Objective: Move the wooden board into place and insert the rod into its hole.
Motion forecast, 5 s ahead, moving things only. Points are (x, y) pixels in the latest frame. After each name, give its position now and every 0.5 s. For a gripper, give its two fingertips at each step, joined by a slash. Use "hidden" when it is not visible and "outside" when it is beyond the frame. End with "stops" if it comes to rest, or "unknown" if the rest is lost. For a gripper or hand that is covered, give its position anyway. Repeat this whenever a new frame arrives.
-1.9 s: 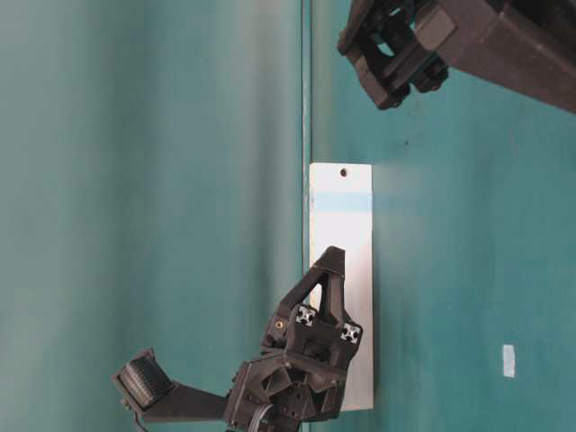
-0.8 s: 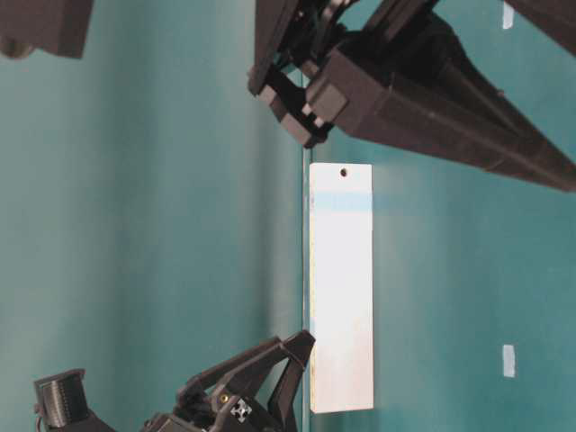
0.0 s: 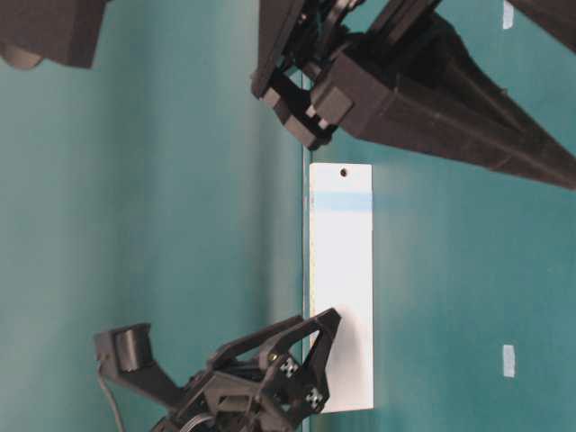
white wooden board with blue tape: (341, 287) (341, 287) (331, 284) (332, 275) (380, 245) (428, 215) (432, 192) (440, 179) (447, 182) (452, 184) (452, 184)
left gripper: (336, 312)/(303, 319) (371, 314)/(338, 320) (359, 310)/(338, 314) (361, 302)/(349, 305) (416, 276)/(399, 281) (470, 251)/(449, 257) (476, 227)/(456, 237) (486, 213)/(465, 225) (492, 217)/(471, 228) (496, 225)/(475, 234) (489, 226)/(466, 236)
right gripper: (574, 181)/(574, 99) (560, 187)/(574, 112) (563, 183)/(574, 108) (566, 179)/(574, 104) (567, 179)/(574, 104) (567, 179)/(574, 104) (573, 177)/(574, 102) stops

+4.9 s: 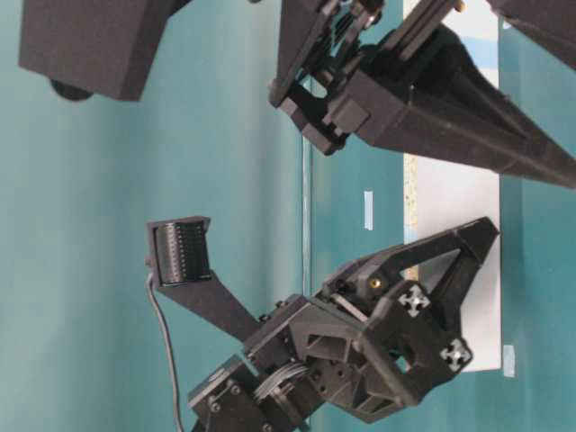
left gripper: (493, 224)/(470, 233) (471, 236)/(447, 247) (478, 260)/(454, 268) (484, 284)/(461, 288) (486, 291)/(463, 294) stops
right gripper: (574, 177)/(574, 101) (574, 177)/(574, 101) (564, 191)/(574, 137) (554, 205)/(574, 172) (574, 213)/(574, 199) (574, 297)/(574, 293) (574, 294)/(574, 293) (574, 298)/(574, 298) (574, 310)/(574, 312) (574, 322)/(574, 325) (538, 316)/(538, 320)

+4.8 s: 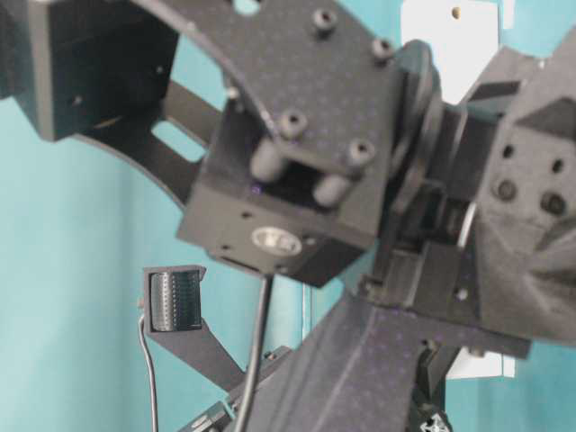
short wooden rod: hidden hidden hidden (314, 199) (286, 123) (303, 104) (331, 99) (360, 81) (377, 70) (386, 65) (396, 60)
left gripper: (486, 292)/(463, 295) (486, 300)/(462, 303) (485, 309)/(462, 310) (484, 315)/(461, 315) (484, 300)/(462, 303) (492, 291)/(469, 296) (495, 290)/(473, 294) stops
right gripper: (574, 328)/(574, 333) (485, 298)/(487, 303) (394, 267)/(399, 272) (305, 224)/(311, 230) (271, 149)/(279, 147) (283, 130)/(295, 124) (309, 121)/(322, 115) (336, 100)/(350, 94) (352, 88)/(366, 81) (360, 81)/(375, 75) (369, 74)/(384, 68)

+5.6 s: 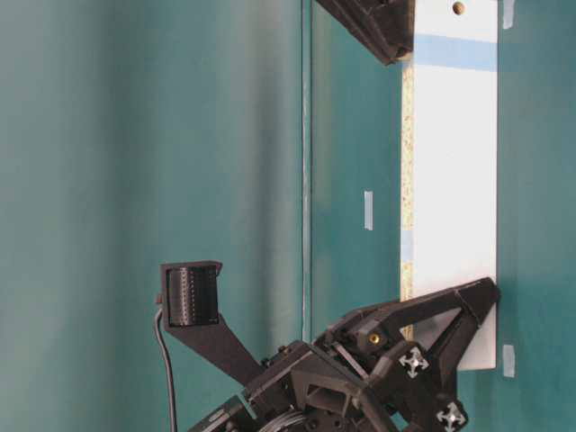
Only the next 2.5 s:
left gripper: (495, 284)/(472, 289) (495, 284)/(472, 289) (495, 285)/(472, 290) (495, 285)/(472, 290) (485, 297)/(456, 299) (475, 309)/(440, 308)
right gripper: (391, 60)/(408, 53) (393, 66)/(409, 57) (394, 70)/(411, 60) (394, 71)/(413, 59) (395, 52)/(418, 37) (396, 33)/(423, 14)

